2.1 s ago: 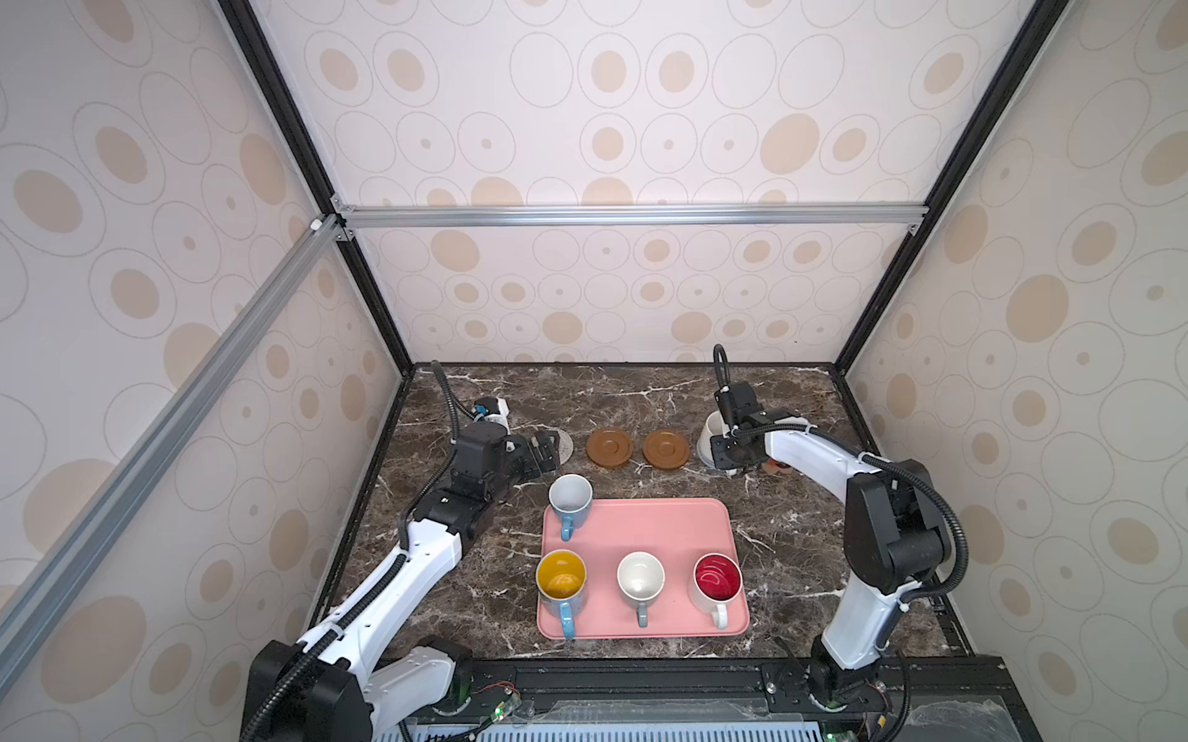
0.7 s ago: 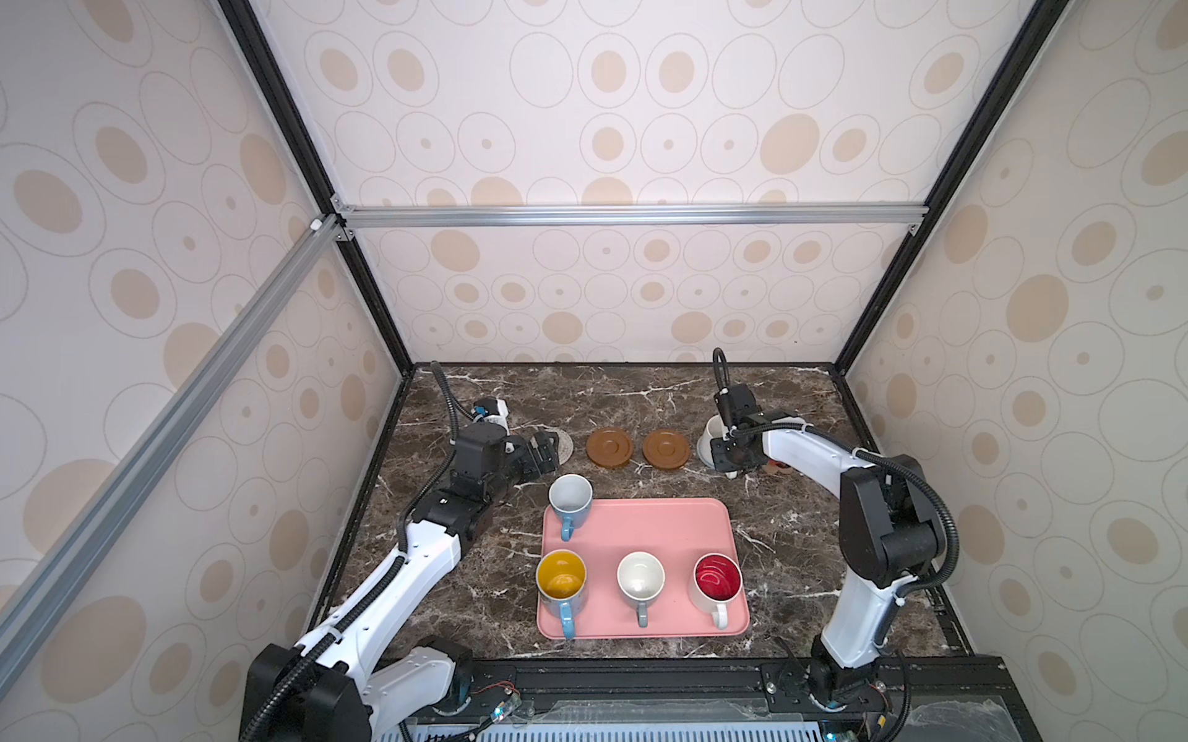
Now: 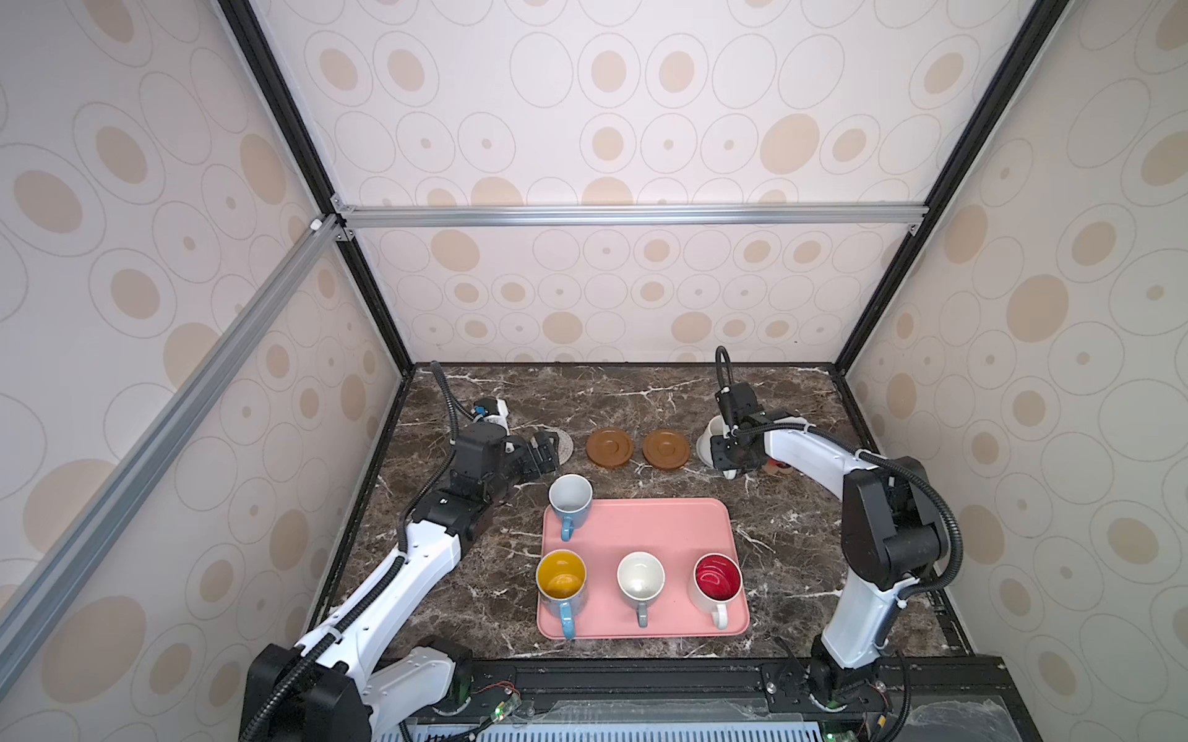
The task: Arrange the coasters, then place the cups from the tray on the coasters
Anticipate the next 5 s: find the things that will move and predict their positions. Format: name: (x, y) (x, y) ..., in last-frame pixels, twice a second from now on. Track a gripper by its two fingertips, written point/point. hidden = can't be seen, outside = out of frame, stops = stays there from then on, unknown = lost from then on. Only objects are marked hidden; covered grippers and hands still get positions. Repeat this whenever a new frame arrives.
left gripper: (555, 464)/(555, 436) (555, 464)/(555, 436) (555, 464)/(555, 436) (555, 464)/(553, 436) (555, 465)/(554, 437) (553, 466)/(552, 436) (538, 473)/(533, 442) (527, 481)/(518, 449) stops
right gripper: (716, 467)/(737, 466) (722, 466)/(741, 458) (730, 460)/(746, 451) (729, 462)/(746, 451) (725, 463)/(741, 452) (703, 472)/(718, 456) (640, 498)/(649, 475) (592, 520)/(597, 494) (568, 533)/(576, 507) (561, 538)/(572, 514) (566, 538)/(578, 517)

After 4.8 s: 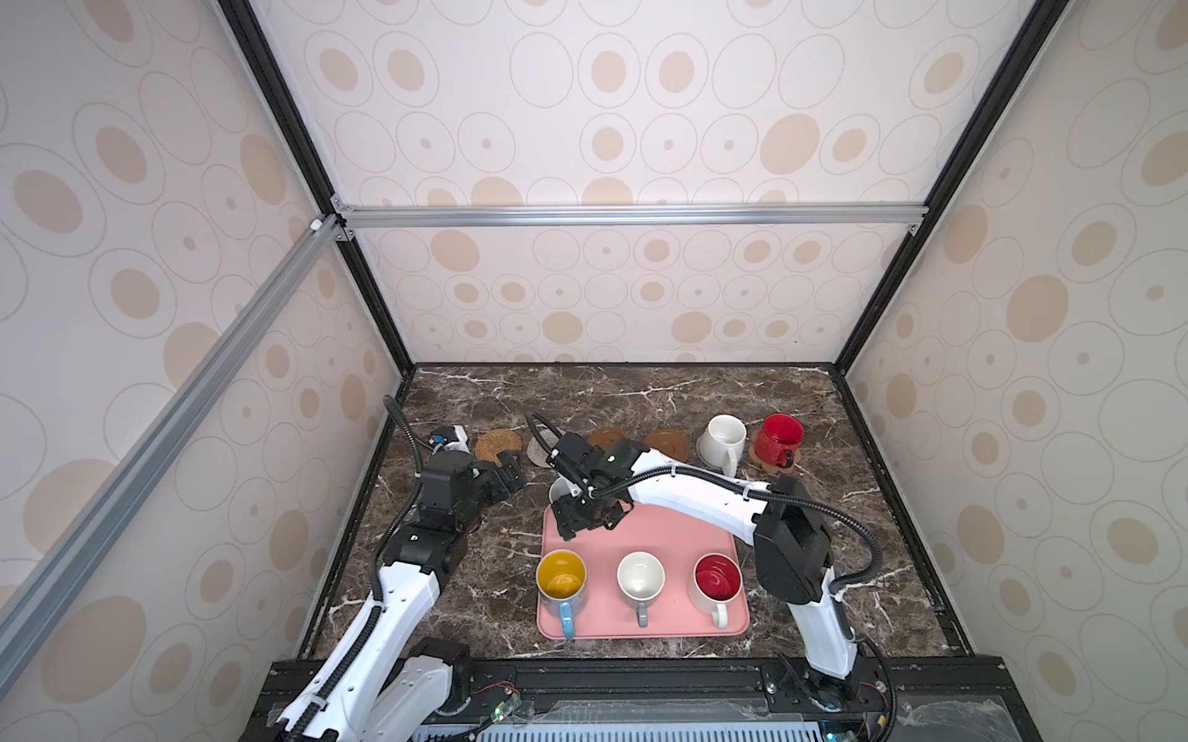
right gripper: (562, 538)/(575, 516) (570, 538)/(581, 518) (574, 538)/(585, 519) (574, 538)/(586, 522) (575, 538)/(588, 524) (575, 539)/(588, 528) (577, 541)/(589, 531) (580, 541)/(591, 532) (588, 538)/(599, 531) (595, 534)/(606, 526) (606, 523)/(617, 516)

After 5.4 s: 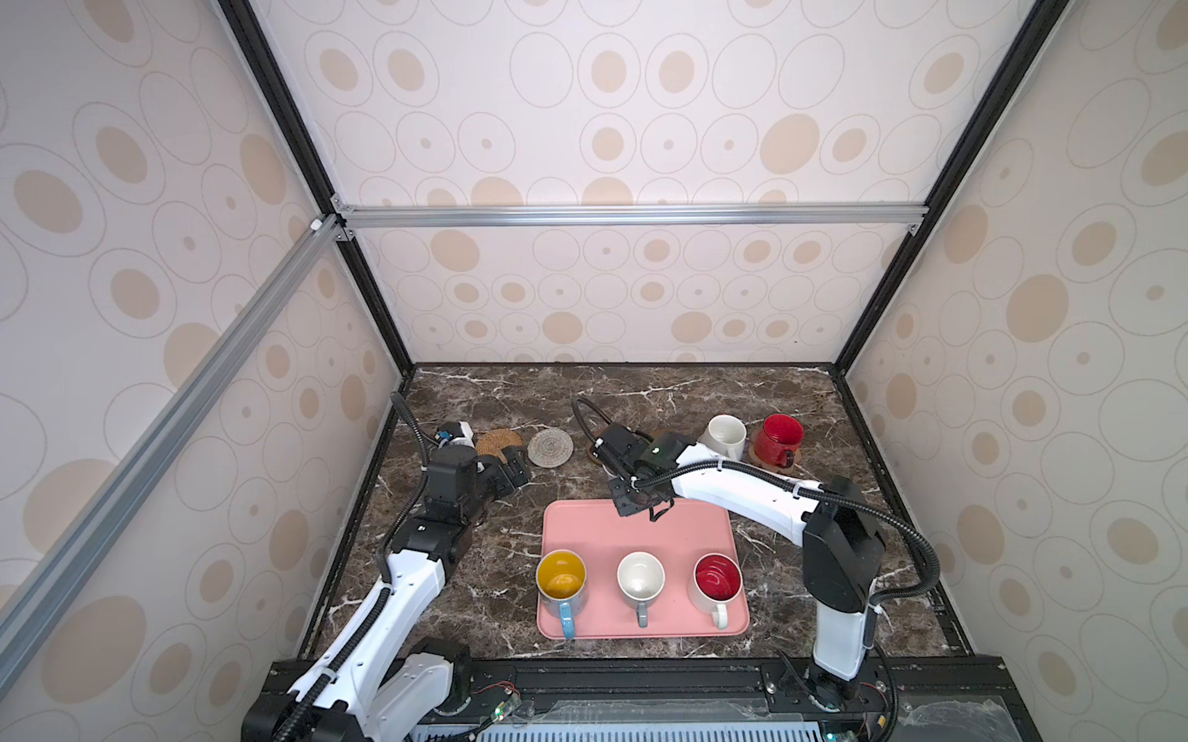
right gripper: (620, 512)/(631, 506) (638, 496)/(649, 490) (652, 481)/(663, 477) (658, 474)/(669, 472) (661, 471)/(672, 469) stops

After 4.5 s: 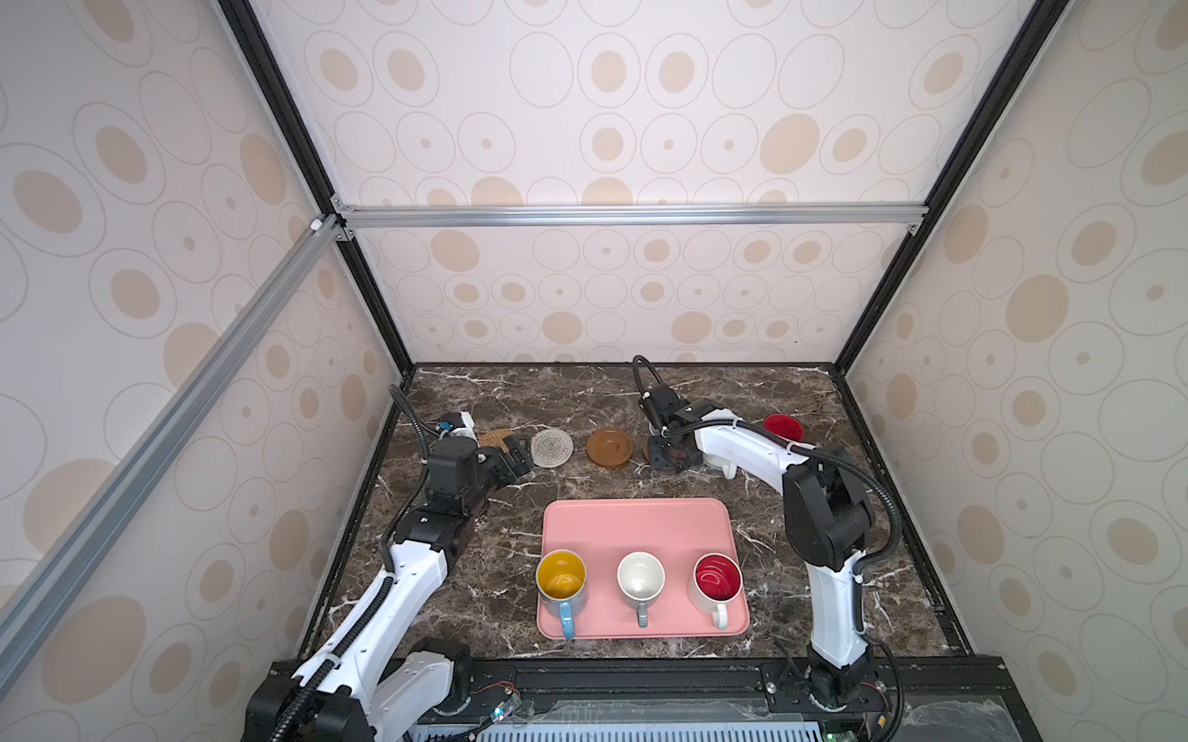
left gripper: (531, 466)/(518, 436) (531, 466)/(518, 436) (531, 466)/(518, 436) (531, 466)/(518, 436) (531, 466)/(518, 436) (531, 466)/(518, 436) (531, 466)/(518, 436) (533, 464)/(521, 434) (553, 453)/(550, 425) (597, 476)/(604, 443) (593, 523)/(607, 492)
right gripper: (665, 466)/(676, 464) (665, 466)/(676, 464) (664, 466)/(676, 464) (662, 466)/(678, 464) (659, 466)/(681, 464) (657, 466)/(683, 464) (659, 450)/(685, 450) (668, 446)/(690, 445) (681, 462)/(699, 456) (704, 461)/(723, 455) (707, 464)/(726, 458)

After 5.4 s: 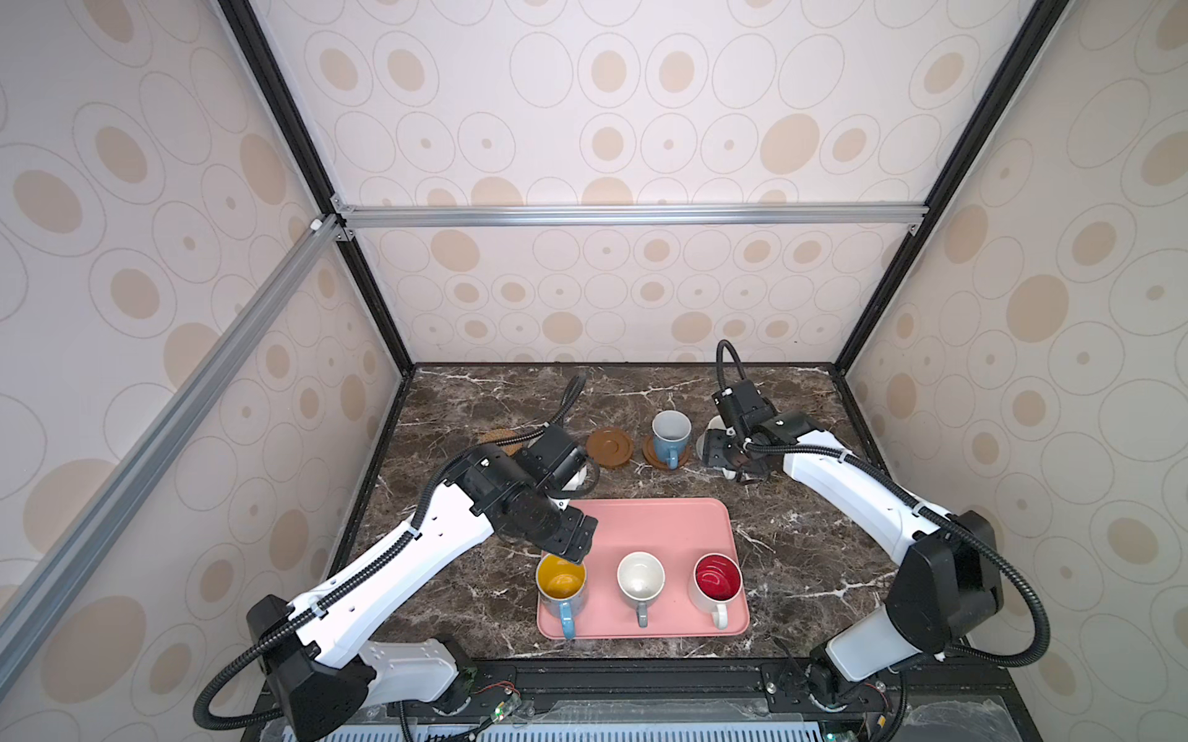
blue mug with yellow interior: (562, 586) (562, 586) (562, 586) (564, 586) (564, 575) (562, 562) (561, 555) hidden hidden hidden hidden
left gripper: (575, 562)/(592, 531) (562, 601)/(581, 573) (561, 608)/(581, 588) (561, 614)/(581, 601) (559, 605)/(578, 599) (559, 597)/(575, 595) (561, 592)/(575, 590) (562, 581)/(577, 579) (564, 571)/(579, 569) (562, 564)/(577, 563) (565, 555)/(580, 553)

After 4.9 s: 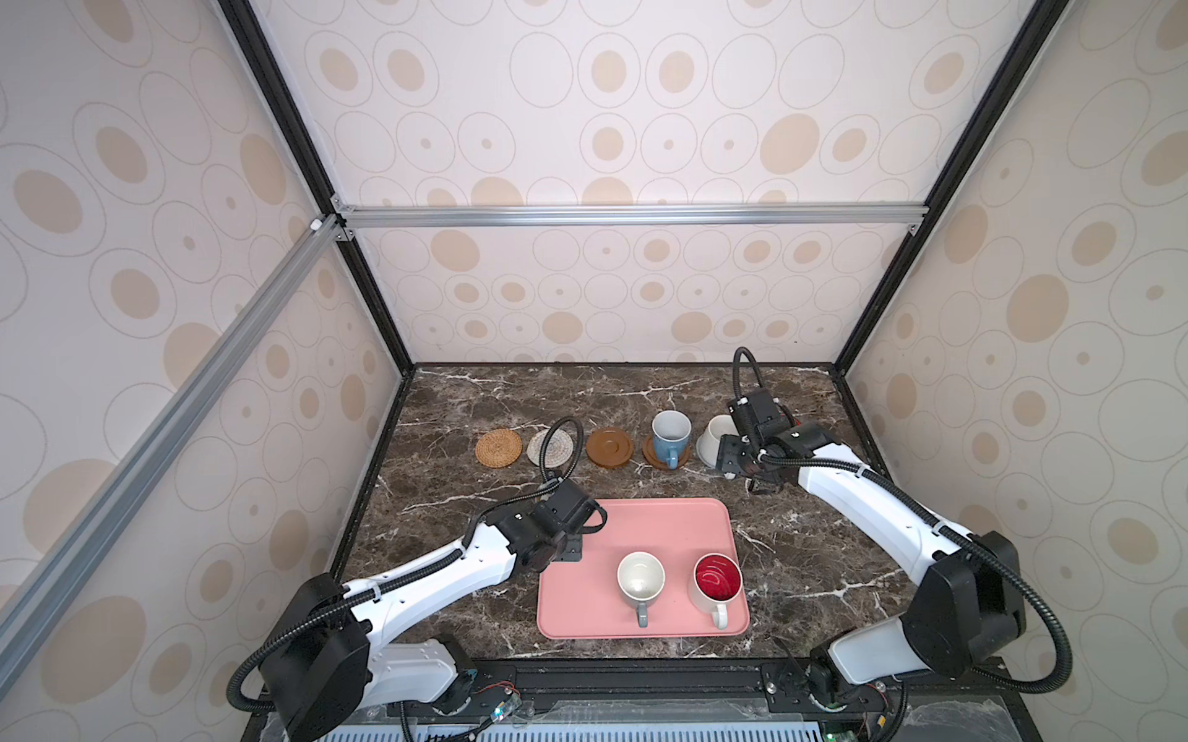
left gripper: (562, 560)/(577, 558) (580, 524)/(595, 522) (592, 479)/(607, 477) (605, 465)/(620, 463) stops
right gripper: (718, 471)/(739, 467) (729, 475)/(748, 471) (739, 480)/(758, 476) stops

